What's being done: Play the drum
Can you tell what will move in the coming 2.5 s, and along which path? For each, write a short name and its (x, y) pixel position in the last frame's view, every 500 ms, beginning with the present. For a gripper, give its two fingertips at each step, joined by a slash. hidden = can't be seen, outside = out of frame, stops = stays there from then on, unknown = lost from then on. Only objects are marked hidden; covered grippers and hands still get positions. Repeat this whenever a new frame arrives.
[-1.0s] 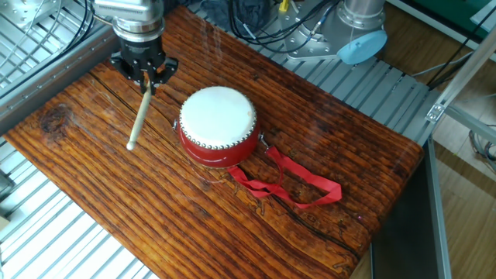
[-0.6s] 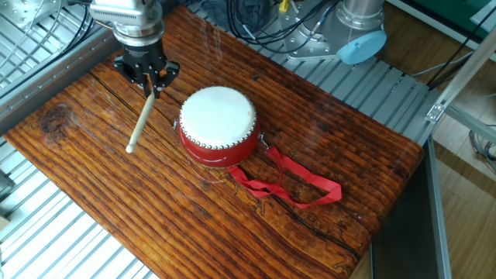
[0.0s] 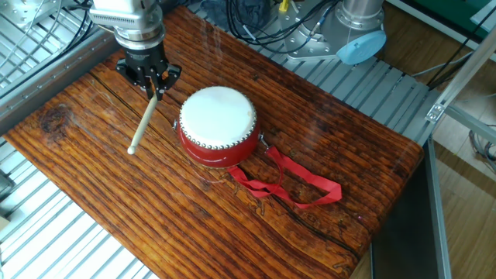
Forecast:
wooden drumstick: (143, 123) (139, 118) (135, 121) (142, 131) (145, 133) (146, 133)
gripper: (157, 97)/(156, 97) (151, 91)/(150, 91) (147, 93)/(147, 93) (159, 103)/(149, 102) (164, 107)/(146, 106) (152, 106)/(151, 106)

